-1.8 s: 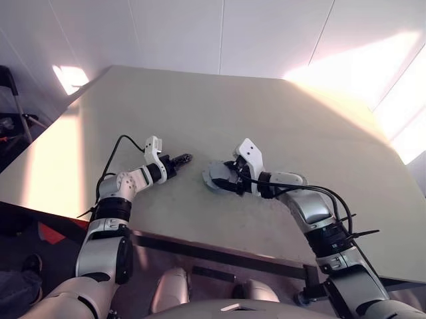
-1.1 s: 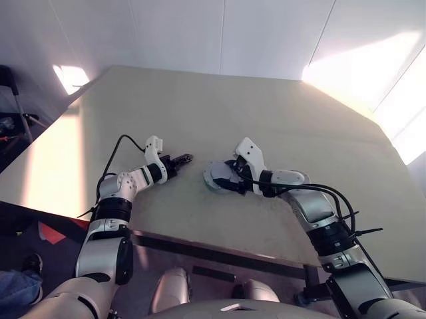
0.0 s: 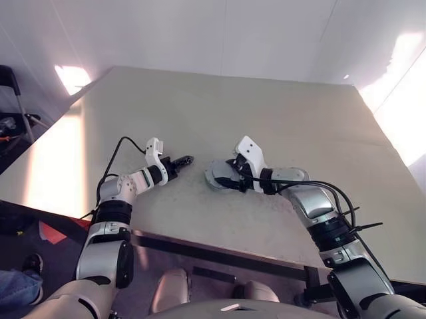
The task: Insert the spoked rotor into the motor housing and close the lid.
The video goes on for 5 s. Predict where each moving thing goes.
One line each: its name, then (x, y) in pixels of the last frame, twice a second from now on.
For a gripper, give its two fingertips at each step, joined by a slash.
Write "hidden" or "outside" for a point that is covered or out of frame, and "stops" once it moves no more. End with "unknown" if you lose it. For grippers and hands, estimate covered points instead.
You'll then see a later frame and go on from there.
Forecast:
round gray motor housing: (222, 178) (224, 179) (225, 181) (226, 182) (225, 184) (225, 184) (224, 183) (226, 183) stops
right gripper: (214, 179)/(226, 161) (216, 177)/(228, 162) (217, 180)/(228, 163) (218, 181)/(229, 165) (218, 181)/(229, 166) (217, 184)/(228, 166) (217, 182)/(228, 163) (219, 182)/(229, 164) stops

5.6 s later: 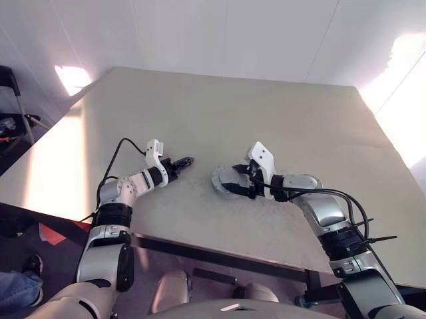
left gripper: (194, 158)/(192, 161) (194, 159)/(192, 162) (194, 159)/(192, 163) (195, 161)/(193, 164) (195, 161)/(194, 165) (196, 161)/(194, 164) (198, 157)/(196, 160) (207, 150)/(205, 154) (217, 144)/(215, 148) (224, 149)/(221, 154) (220, 169)/(217, 173)

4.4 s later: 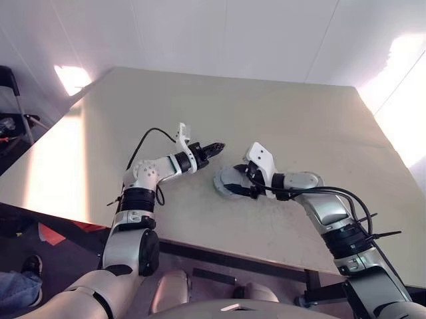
round gray lid: (231, 179) (230, 179) (231, 179) (230, 179) (230, 179) (227, 178) (225, 176) (222, 173) (222, 161) (224, 133) (215, 124)
round gray motor housing: (231, 184) (231, 184) (231, 184) (231, 184) (230, 184) (227, 182) (225, 181) (222, 177) (222, 165) (224, 138) (215, 129)
left gripper: (225, 144)/(222, 149) (220, 169)/(218, 173) (220, 169)/(217, 173) (220, 168)/(218, 172) (219, 169)/(217, 173) (214, 167)/(212, 171) (212, 166)/(210, 170) (209, 165)/(207, 168) (203, 159)/(201, 163) (191, 145)/(189, 152) (192, 128)/(194, 143)
right gripper: (223, 185)/(233, 167) (223, 185)/(233, 167) (224, 181)/(235, 163) (230, 165)/(245, 150) (250, 168)/(263, 167) (244, 184)/(251, 189) (222, 175)/(231, 183) (223, 170)/(230, 178) (224, 157)/(230, 167) (228, 130)/(230, 143) (220, 120)/(222, 135)

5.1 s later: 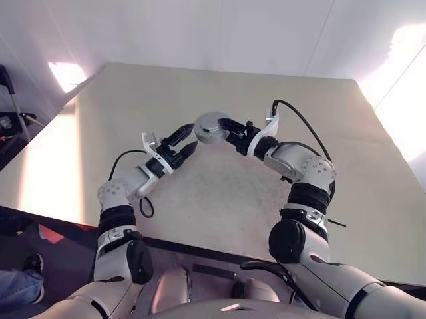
round gray lid: (212, 124) (202, 122) (204, 124) (164, 135) (124, 144) (122, 143) (119, 143) (114, 145) (110, 146) stops
round gray motor housing: (212, 130) (202, 127) (204, 129) (164, 139) (124, 147) (122, 146) (120, 147) (115, 149) (112, 150) stops
left gripper: (194, 124)/(198, 141) (210, 112)/(212, 138) (209, 116)/(209, 132) (167, 126)/(168, 140) (124, 135)/(126, 146) (124, 111)/(112, 120) (135, 99)/(112, 103) (185, 131)/(166, 125) (215, 149)/(199, 137) (214, 147)/(198, 136) (215, 144)/(198, 133)
right gripper: (217, 120)/(219, 135) (208, 117)/(211, 131) (210, 119)/(213, 133) (219, 119)/(222, 131) (227, 120)/(231, 127) (232, 117)/(245, 117) (239, 119)/(259, 113) (256, 137)/(275, 127) (265, 147)/(284, 135) stops

